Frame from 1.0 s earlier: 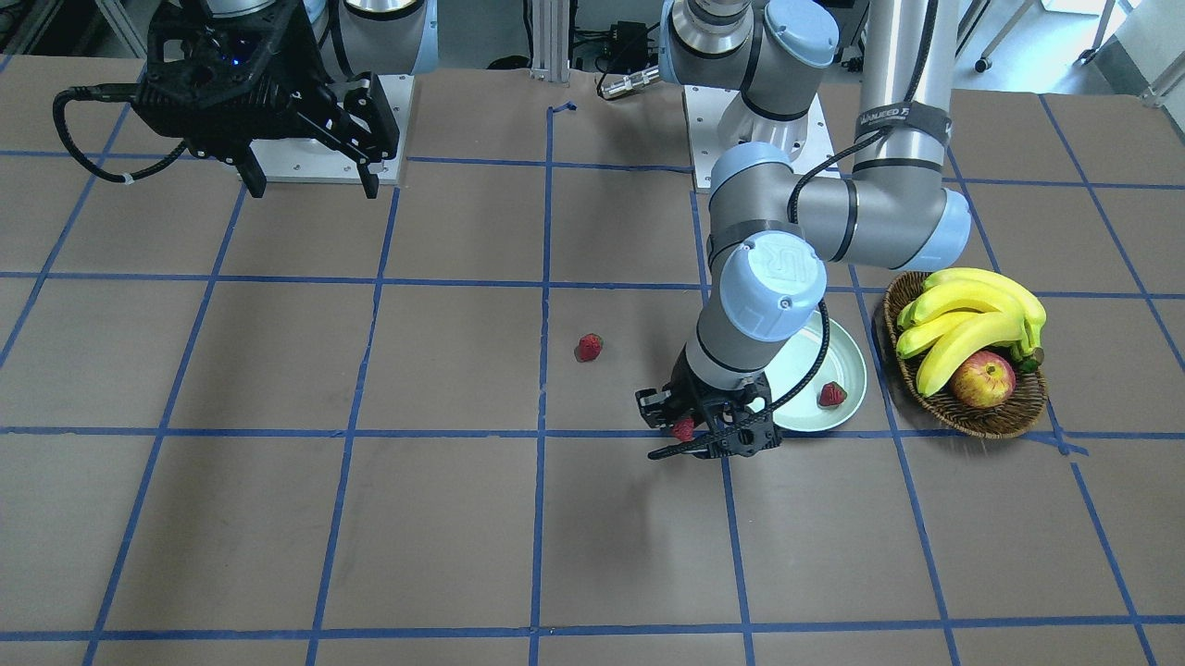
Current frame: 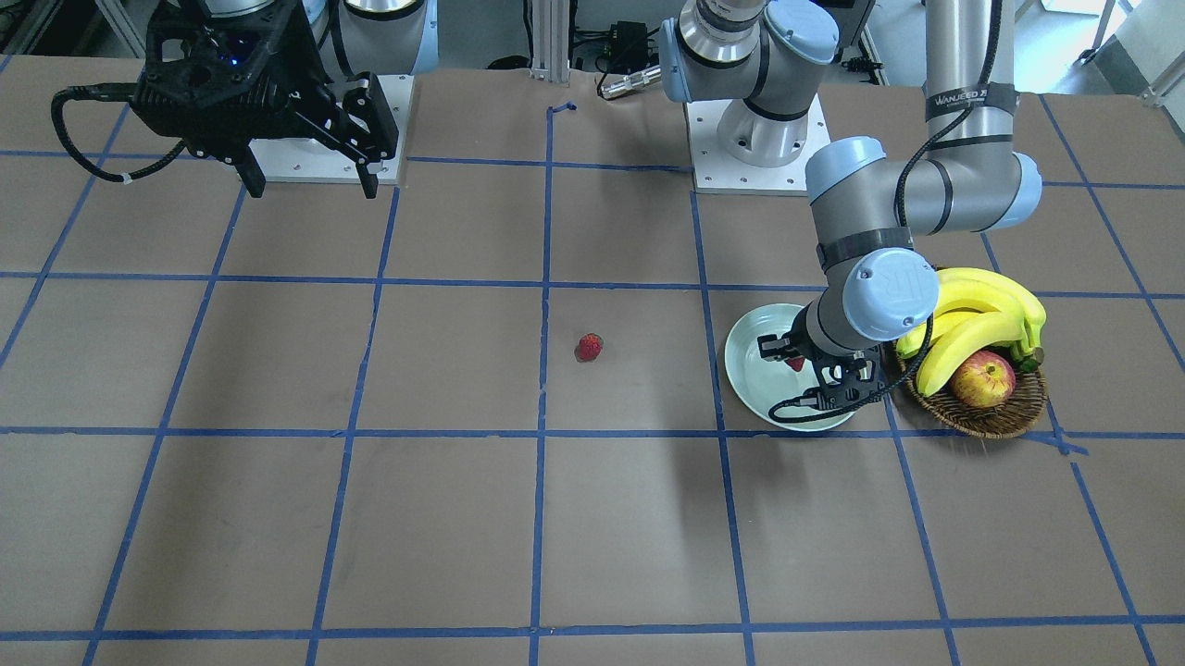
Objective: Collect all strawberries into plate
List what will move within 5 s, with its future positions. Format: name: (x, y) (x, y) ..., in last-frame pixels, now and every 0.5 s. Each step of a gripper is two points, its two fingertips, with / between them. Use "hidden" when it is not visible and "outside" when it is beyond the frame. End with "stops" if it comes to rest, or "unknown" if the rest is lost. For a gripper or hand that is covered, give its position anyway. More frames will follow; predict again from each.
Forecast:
robot's left gripper: (803, 351)/(780, 355) (825, 358)/(773, 366) (760, 365)/(692, 365) (649, 353)/(585, 339) (628, 354)/(568, 336) (618, 361)/(561, 343) (609, 357)/(568, 343) (598, 360)/(577, 353) (677, 375)/(653, 369) (790, 373)/(767, 367) (811, 369)/(780, 361)

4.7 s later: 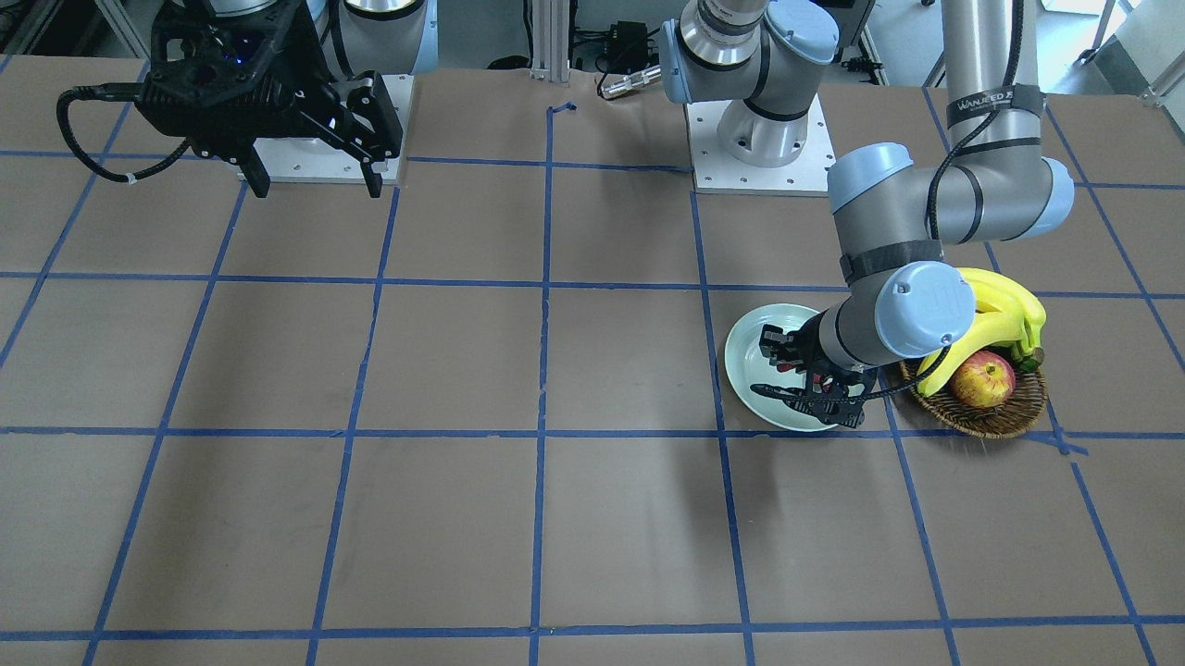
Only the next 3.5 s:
robot's left gripper: (796, 366)/(774, 360) (833, 375)/(783, 363) (885, 374)/(811, 368) (974, 309)/(883, 320) (950, 255)/(858, 267) (894, 218)/(797, 212) (870, 180)/(777, 167) (871, 185)/(780, 173)

